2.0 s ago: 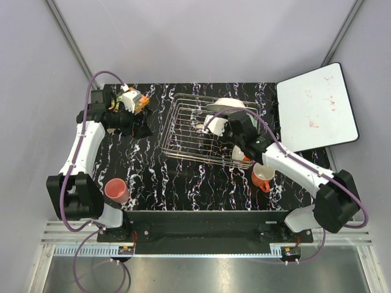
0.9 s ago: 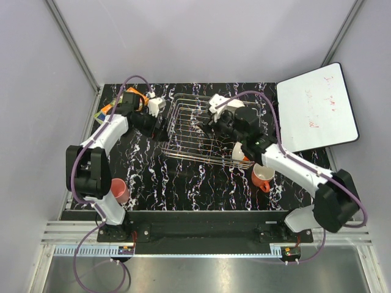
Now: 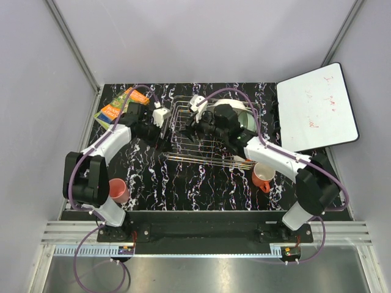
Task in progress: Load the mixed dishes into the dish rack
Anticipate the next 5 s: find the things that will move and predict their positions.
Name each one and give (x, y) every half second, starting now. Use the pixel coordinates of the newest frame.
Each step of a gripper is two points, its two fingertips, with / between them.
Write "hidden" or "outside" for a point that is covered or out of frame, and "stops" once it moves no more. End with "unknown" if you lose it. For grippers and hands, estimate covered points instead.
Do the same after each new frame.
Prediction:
pink cup: (117, 190) (117, 190) (117, 190) (117, 190) (117, 189) (118, 180) (137, 137) (159, 114) (167, 112) (172, 114) (172, 113)
robot's left gripper: (160, 142)/(172, 150) (161, 148)/(173, 157) (150, 132)/(164, 142) (100, 153)/(115, 163) (105, 177)/(118, 187) (117, 184)/(119, 186) (128, 124)/(128, 124) (166, 109)/(166, 109) (167, 107)/(167, 107) (174, 108)/(174, 108) (175, 105)/(175, 109)
robot's right gripper: (180, 131)/(187, 121) (193, 136)/(201, 126) (200, 135)/(210, 124) (213, 139)/(223, 130) (217, 139)/(227, 131) (217, 138)/(226, 132) (195, 135)/(210, 123) (182, 114)/(183, 111) (180, 118)/(178, 116) (175, 117)/(173, 115) (171, 116)/(170, 116)

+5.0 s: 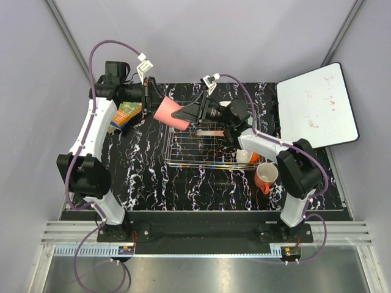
pink cup: (172, 114) (180, 85) (192, 109) (191, 116) (188, 120) (188, 126) (187, 131) (186, 134) (186, 133) (185, 137) (188, 143)
orange and white bowl: (247, 151) (247, 151) (247, 151) (247, 151) (248, 151) hidden hidden (255, 151) stops
robot's left gripper: (175, 106)/(175, 108) (141, 98)/(151, 102) (160, 131)/(171, 139) (165, 143)/(177, 152) (169, 152)/(179, 163) (162, 154)/(173, 166) (143, 128)/(158, 137) stops
robot's right gripper: (172, 115)/(171, 115) (173, 91)/(185, 89) (188, 114)/(202, 111) (181, 119)/(195, 114) (182, 120)/(196, 115) (183, 124)/(196, 119) (181, 137)/(194, 131) (181, 137)/(193, 131) (180, 137)/(192, 131) (177, 136)/(193, 128) (178, 130)/(194, 122)

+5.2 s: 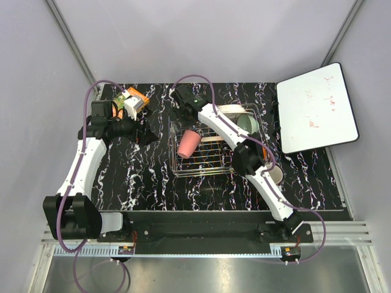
pink cup: (189, 144) (191, 145) (193, 147) (193, 151) (192, 157) (192, 164) stops
robot's right gripper: (179, 131)/(194, 124) (186, 129)/(192, 126) (191, 134)/(192, 133) (190, 138)/(195, 136) (191, 144)/(193, 143) (189, 155)/(198, 150) (187, 148)/(204, 137) (192, 170)/(207, 162) (191, 168)/(205, 161) (193, 168)/(208, 161) (193, 170)/(205, 165)

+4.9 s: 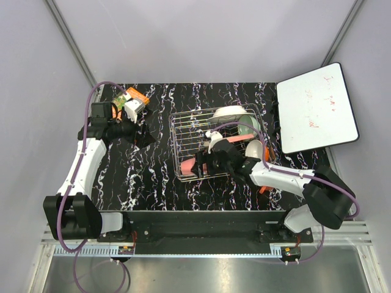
pink cup: (194, 165) (193, 160) (192, 154) (187, 152) (178, 144) (169, 133) (169, 126) (168, 124) (167, 122) (180, 125) (185, 131)
robot's left gripper: (142, 129)/(155, 139) (141, 129)/(155, 140) (144, 130)/(157, 138) (160, 120)/(165, 118) (165, 125)/(168, 122) (167, 125)/(170, 124) (168, 127)/(170, 125) (167, 125)/(169, 124) (163, 121)/(165, 120) (171, 115)/(181, 119) (179, 125)/(190, 132)
robot's right gripper: (193, 170)/(206, 165) (192, 167)/(192, 167) (195, 162)/(195, 162) (190, 159)/(190, 159) (183, 144)/(183, 144) (175, 138)/(175, 138) (175, 131)/(175, 131) (174, 130)/(174, 130) (179, 143)/(183, 133) (218, 139)/(230, 122) (230, 147)/(246, 135)

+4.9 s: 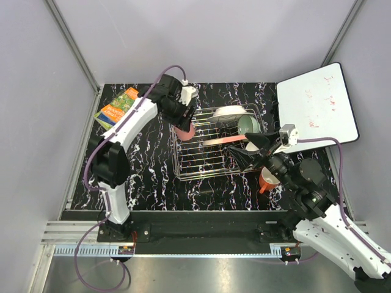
pink cup: (185, 129) (185, 134) (186, 137) (187, 138) (187, 137) (187, 135) (187, 135) (187, 135) (186, 132) stops
robot's left gripper: (178, 123)/(189, 130) (180, 130)/(190, 137) (181, 130)/(191, 138) (179, 134)/(193, 144) (176, 133)/(190, 144) (170, 124)/(185, 135) (162, 154)/(176, 165) (164, 153)/(178, 165) (159, 149)/(173, 159) (156, 140)/(171, 150) (155, 137)/(170, 147)
robot's right gripper: (229, 146)/(244, 133) (233, 148)/(250, 137) (230, 149)/(247, 138) (229, 148)/(246, 138) (229, 149)/(246, 139) (229, 150)/(247, 141) (243, 150)/(265, 145) (254, 152)/(277, 151) (253, 161)/(276, 163) (250, 173)/(272, 179) (251, 180)/(263, 184)

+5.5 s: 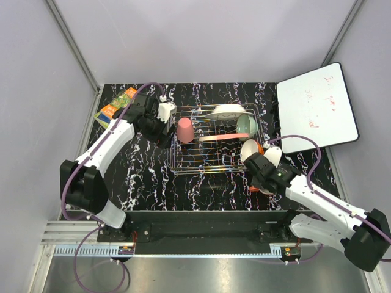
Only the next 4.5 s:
orange mug: (265, 184) (233, 175) (199, 146) (178, 130) (173, 124) (172, 119) (172, 113) (172, 112) (172, 104) (171, 104)
robot's left gripper: (155, 136)/(170, 146) (153, 120)/(169, 128) (166, 115)/(169, 115) (169, 126)/(167, 123) (169, 126)/(167, 122) (167, 116)/(166, 113) (167, 115)/(167, 110) (167, 117)/(168, 109) (168, 121)/(168, 109) (169, 112)/(169, 100)
robot's right gripper: (257, 182)/(258, 182) (232, 174)/(232, 174) (205, 146)/(205, 146) (182, 124)/(182, 124) (180, 122)/(180, 122) (183, 113)/(183, 113) (181, 107)/(181, 107) (181, 107)/(181, 107) (180, 98)/(180, 98) (179, 99)/(179, 99)

